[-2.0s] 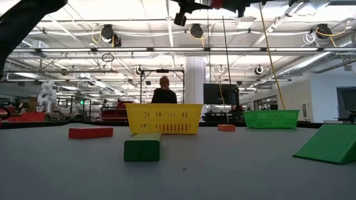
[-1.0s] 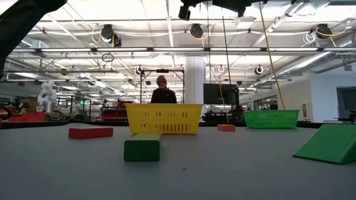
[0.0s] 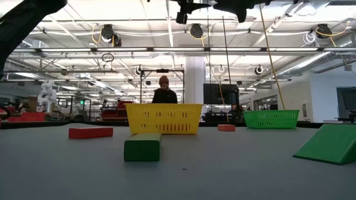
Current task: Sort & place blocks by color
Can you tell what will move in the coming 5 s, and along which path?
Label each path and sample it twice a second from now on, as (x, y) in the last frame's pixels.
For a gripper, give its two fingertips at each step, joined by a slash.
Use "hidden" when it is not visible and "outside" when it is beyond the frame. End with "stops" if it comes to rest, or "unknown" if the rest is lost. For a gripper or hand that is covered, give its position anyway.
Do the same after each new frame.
robot's left gripper: (210, 2)/outside outside outside outside outside outside outside (191, 5)/outside (192, 3)/outside (193, 0)/outside (193, 0)/outside
robot's right gripper: (216, 0)/(215, 7) outside outside outside outside outside outside outside (317, 59)/(333, 72) (243, 24)/(248, 38) (260, 37)/(266, 45)

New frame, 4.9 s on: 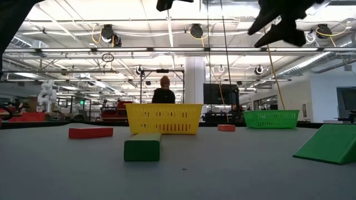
thick orange block: hidden hidden hidden hidden hidden (347, 117) (259, 53) (210, 49) (186, 83) (158, 127) (158, 127)
robot's left gripper: (193, 0)/outside (192, 2)/outside (190, 4)/outside (190, 4)/outside (190, 4)/outside (187, 7)/outside (182, 15)/(189, 1) (172, 20)/(181, 7) (156, 28)/(165, 17) (156, 29)/(164, 18) (159, 29)/(166, 19)
robot's right gripper: (250, 33)/(256, 44) (342, 72)/(355, 73) (354, 105)/outside outside outside (341, 109)/(353, 113) (238, 32)/(241, 43) (204, 42)/(205, 51) (188, 63)/(191, 75) (188, 63)/(194, 78) (209, 65)/(218, 73)

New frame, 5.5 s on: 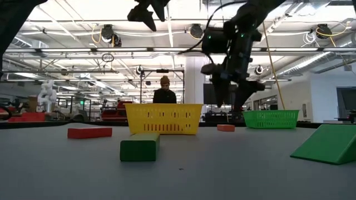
flat orange block: (226, 128) (227, 128) (222, 128) (226, 128) (198, 69) (185, 71) (166, 101) (149, 128) stops
robot's left gripper: (156, 30)/(163, 21) (157, 28)/(164, 17) (157, 26)/(165, 16) (157, 26)/(166, 16) (165, 26)/(175, 16) (155, 29)/(164, 19) (157, 25)/(165, 13) (156, 21)/(167, 9) (151, 12)/(169, 2) (108, 67)/(128, 64) (86, 112)/(104, 113)
robot's right gripper: (222, 104)/(237, 109) (221, 124)/(236, 126) (220, 125)/(232, 127) (231, 125)/(237, 126) (199, 59)/(204, 65) (181, 60)/(186, 69) (179, 69)/(188, 81) (188, 26)/(192, 45) outside outside outside

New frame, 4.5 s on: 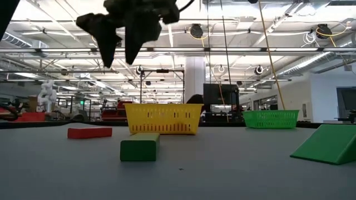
flat red block: (90, 133) (90, 133) (91, 133) (91, 133) (139, 42) hidden hidden hidden (165, 34) (170, 31) (177, 26)
robot's left gripper: (108, 67)/(128, 64) (86, 112)/(104, 113) (78, 134)/(92, 137) (84, 136)/(93, 137) (116, 67)/(128, 59) outside (183, 1)/outside (171, 30)/(177, 23) (166, 39)/(172, 33) (169, 36)/(175, 29) (169, 35)/(175, 25)
robot's right gripper: outside outside outside outside outside outside outside outside/(190, 13) (170, 11)/(176, 29) (169, 22)/(174, 35) (176, 27)/(178, 31)

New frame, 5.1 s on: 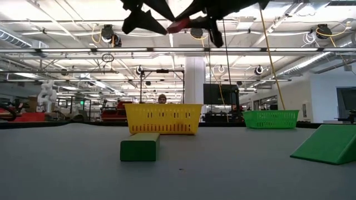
robot's left gripper: (168, 33)/(175, 20) (143, 40)/(153, 27) (87, 46)/(106, 35) outside (28, 49)/(38, 47) (27, 49)/(45, 49) outside/(11, 47) outside outside outside outside
robot's right gripper: (179, 23)/(181, 26) outside outside outside outside outside outside outside outside outside outside

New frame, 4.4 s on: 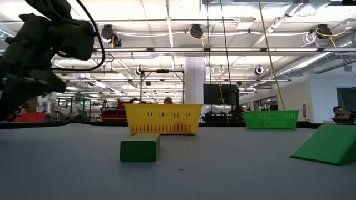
thick red block: hidden hidden hidden (162, 23) (180, 5) (189, 5) (190, 7) (196, 14) (209, 8) stops
robot's left gripper: outside outside (16, 125)/(31, 122) (164, 32)/(170, 21) (179, 13)/(181, 3) (192, 11)/(193, 1) (191, 15)/(192, 4) (195, 19)/(196, 9) (209, 14)/(208, 3) stops
robot's right gripper: outside outside outside outside outside outside/(229, 3) outside/(213, 17) (200, 1)/(206, 18) (199, 8)/(205, 24) (202, 7)/(206, 18) (203, 8)/(206, 17)

